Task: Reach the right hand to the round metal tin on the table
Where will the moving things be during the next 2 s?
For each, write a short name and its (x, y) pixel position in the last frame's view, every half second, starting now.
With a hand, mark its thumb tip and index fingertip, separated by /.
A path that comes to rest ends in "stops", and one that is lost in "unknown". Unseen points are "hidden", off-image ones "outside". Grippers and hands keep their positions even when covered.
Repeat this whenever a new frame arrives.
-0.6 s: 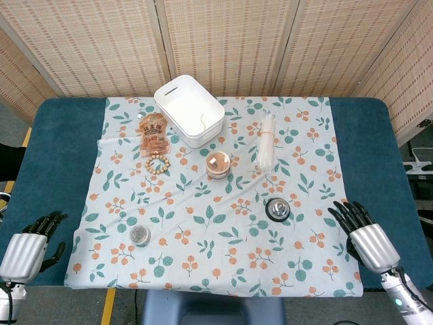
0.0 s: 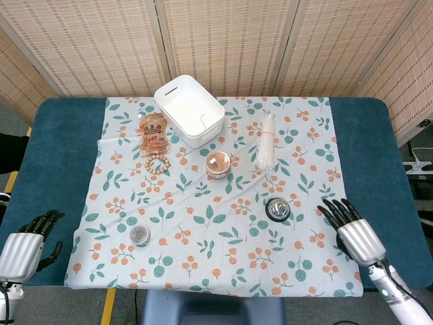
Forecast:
right robot hand: (340, 235)/(318, 207) (302, 222)/(281, 200) (283, 219)/(263, 198) (279, 216)/(259, 196) (281, 217)/(262, 196)

